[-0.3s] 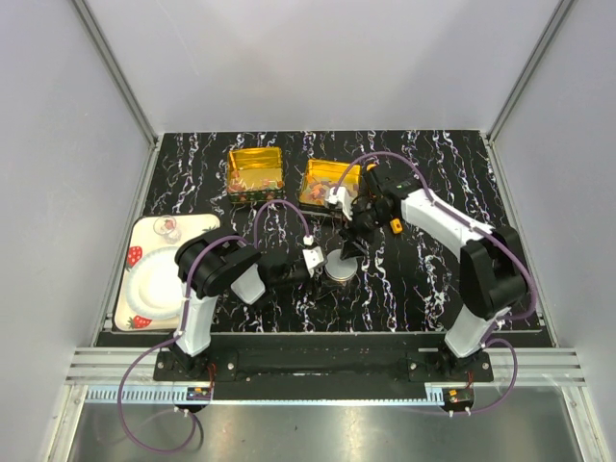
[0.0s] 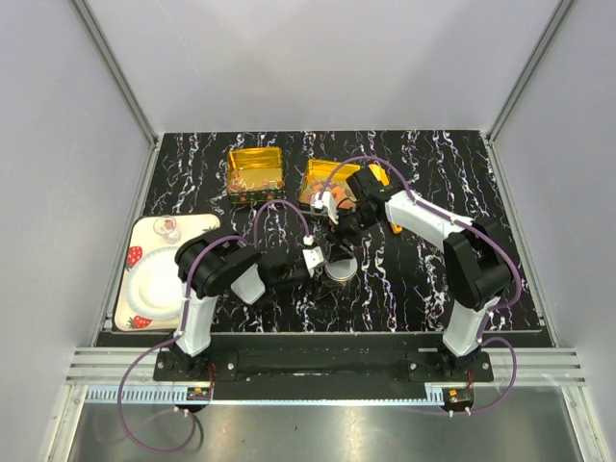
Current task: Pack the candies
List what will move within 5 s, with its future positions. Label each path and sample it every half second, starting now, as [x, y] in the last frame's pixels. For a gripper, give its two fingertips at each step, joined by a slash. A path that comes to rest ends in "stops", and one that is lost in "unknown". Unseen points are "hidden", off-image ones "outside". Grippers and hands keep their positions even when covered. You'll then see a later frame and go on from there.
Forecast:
right gripper: [330, 260]/[351, 257] [338, 259]/[356, 260] [346, 259]/[361, 264] [354, 258]/[367, 267] [367, 271]/[388, 283] [350, 264]/[371, 271] [333, 258]/[354, 259] [341, 256]/[360, 263] [357, 261]/[376, 273] [364, 266]/[386, 279] [347, 253]/[368, 261]

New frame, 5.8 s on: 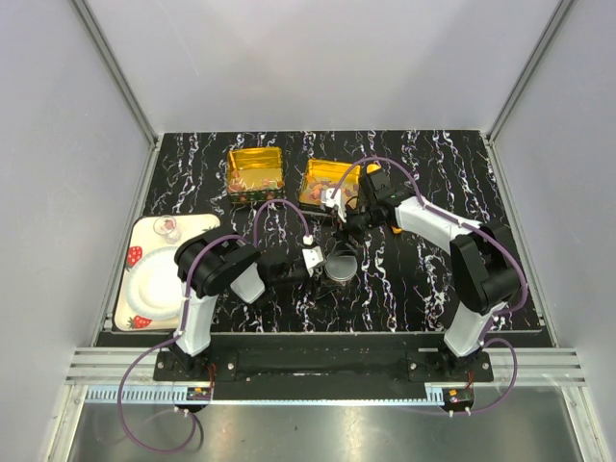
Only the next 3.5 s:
left gripper: [342, 290]/[339, 259] [342, 290]/[339, 259] [342, 292]/[340, 261] [342, 293]/[341, 262] [340, 291]/[338, 259] [334, 293]/[330, 259] [318, 282]/[314, 253] [279, 226]/[286, 205]
right gripper: [335, 250]/[357, 252] [336, 258]/[359, 256] [346, 259]/[365, 258] [363, 261]/[382, 272] [376, 272]/[397, 287] [385, 274]/[405, 291] [389, 258]/[406, 277] [403, 209]/[415, 226]

